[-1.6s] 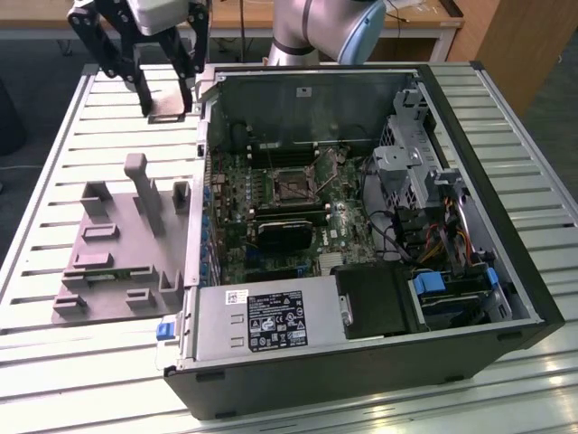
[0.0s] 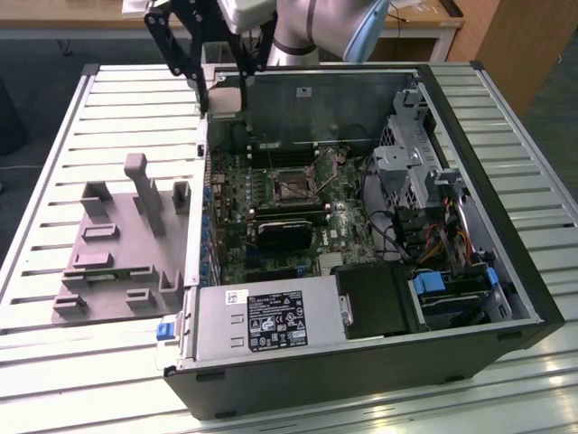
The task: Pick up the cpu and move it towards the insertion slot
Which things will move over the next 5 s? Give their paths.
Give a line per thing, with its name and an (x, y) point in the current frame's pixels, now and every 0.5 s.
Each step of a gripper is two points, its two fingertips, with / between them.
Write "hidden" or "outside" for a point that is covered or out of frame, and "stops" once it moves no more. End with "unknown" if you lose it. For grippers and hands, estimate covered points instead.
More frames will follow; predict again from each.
silver square CPU: (225, 100) (242, 100) (262, 100) (279, 99) (294, 98) (300, 95) (307, 92) (307, 89) (308, 86) (308, 82) (308, 80)
black robot gripper: (204, 110)/(244, 108) (223, 110)/(262, 107) (243, 110)/(282, 107) (260, 108)/(299, 106) (274, 107)/(314, 105) (282, 104)/(320, 102) (289, 101)/(326, 99) (290, 98)/(326, 96) (290, 95)/(326, 92) (291, 91)/(326, 89) (292, 89)/(326, 86)

